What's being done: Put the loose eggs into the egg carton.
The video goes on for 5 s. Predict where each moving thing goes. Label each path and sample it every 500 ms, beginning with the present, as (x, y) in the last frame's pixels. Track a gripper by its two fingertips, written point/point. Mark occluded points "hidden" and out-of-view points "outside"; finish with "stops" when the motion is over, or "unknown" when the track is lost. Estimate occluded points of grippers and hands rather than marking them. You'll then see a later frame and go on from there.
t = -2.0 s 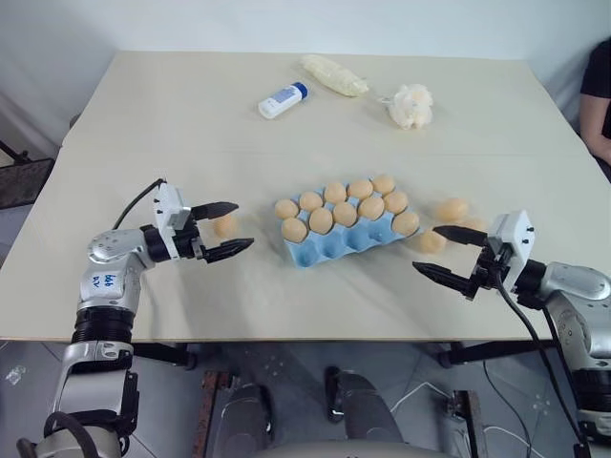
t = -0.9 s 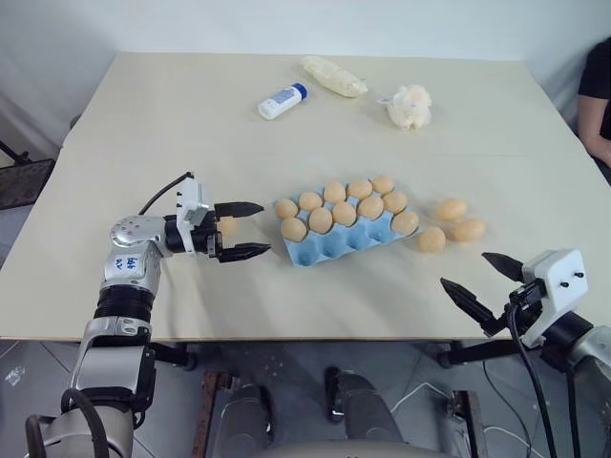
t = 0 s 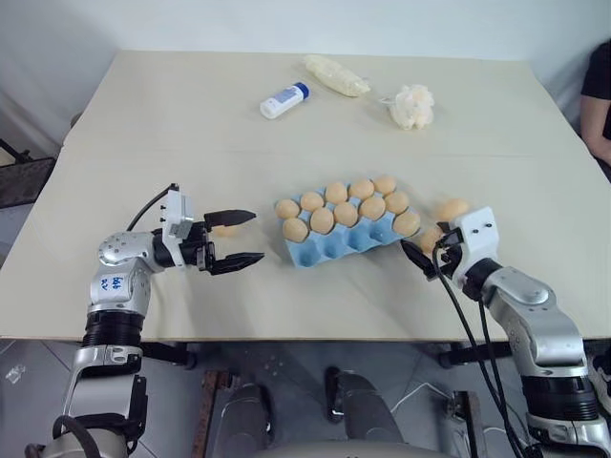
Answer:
brown egg: (432, 239) (429, 242) (430, 205) (379, 209) (383, 221) (386, 224) (380, 222) stops
left gripper: (257, 216)/(264, 255) (256, 212)/(265, 252) (255, 210)/(265, 251) (255, 209)/(264, 249) (255, 207)/(264, 248) (254, 207)/(264, 248) (249, 217)/(256, 258) (247, 219)/(254, 260) (252, 214)/(259, 256) (256, 219)/(260, 263) (254, 221)/(257, 266)
right gripper: (400, 240)/(437, 223) (411, 240)/(436, 231) (411, 204)/(436, 193) (366, 211)/(388, 197) (359, 221)/(390, 197) (389, 223)/(423, 194) (459, 281)/(497, 258) (458, 262)/(498, 243) (441, 223)/(480, 213) (431, 222)/(468, 212) (437, 218)/(457, 213)

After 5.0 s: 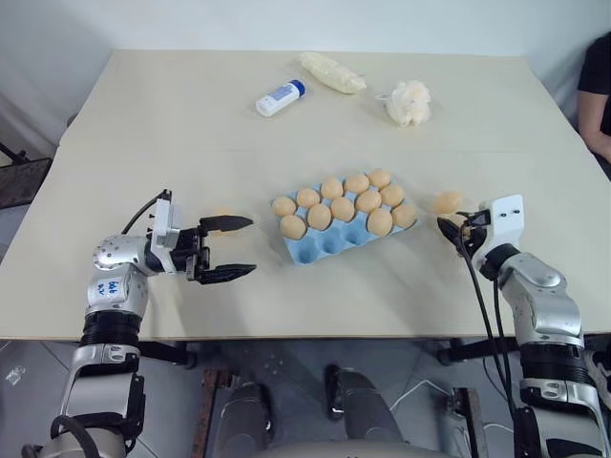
brown egg: (463, 226) (465, 224) (386, 208) (352, 229) (354, 231) (356, 232) (356, 232) (356, 232) (349, 231) stops
brown egg: (448, 203) (450, 206) hidden (444, 203) (448, 206) (453, 209) (450, 207) (452, 207) (450, 203) (447, 175) (377, 201)
left gripper: (254, 221)/(257, 266) (242, 233)/(247, 280) (225, 238)/(241, 282) (223, 237)/(242, 281) (230, 227)/(246, 270) (238, 216)/(252, 259) (239, 216)/(252, 259) (236, 218)/(250, 260) (235, 219)/(250, 262) (230, 219)/(245, 261) (217, 221)/(235, 262)
right gripper: (437, 218)/(457, 213) (435, 218)/(455, 206) (360, 203)/(376, 190) (335, 224)/(355, 203) (387, 240)/(417, 216) (456, 257)/(493, 235) (473, 223)/(514, 205) (434, 196)/(472, 185) (432, 203)/(458, 198) (423, 179)/(453, 167) (359, 209)/(384, 191)

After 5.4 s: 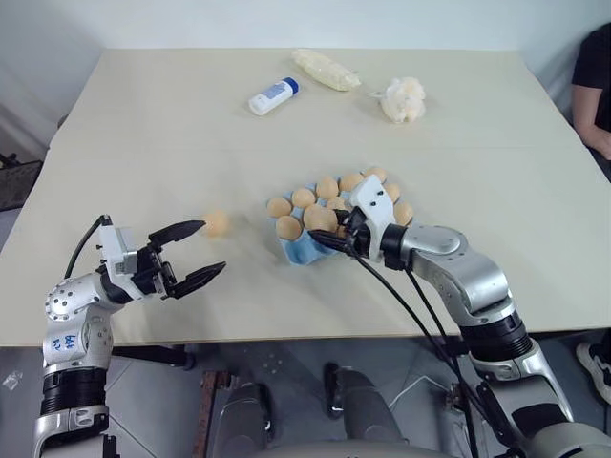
brown egg: (322, 221) (324, 235) (327, 241) stops
brown egg: (216, 223) (216, 223) (219, 223) (221, 222) (221, 222) (223, 222) (237, 199) (277, 198) (300, 221) (305, 235) (305, 246)
left gripper: (206, 222)/(226, 263) (205, 219)/(227, 260) (181, 207)/(212, 242) (154, 213)/(197, 233) (172, 214)/(213, 227) (204, 211)/(237, 222) (230, 188)/(258, 198) (278, 185)/(302, 207) (304, 207)/(322, 232) (296, 198)/(313, 228) (273, 168)/(292, 203)
right gripper: (307, 232)/(329, 211) (312, 240)/(334, 208) (373, 242)/(390, 200) (419, 240)/(434, 193) (418, 236)/(431, 190) (411, 236)/(424, 190) (410, 241)/(424, 196) (413, 269)/(423, 220) (414, 277)/(424, 232) (416, 274)/(428, 232) (415, 268)/(426, 225)

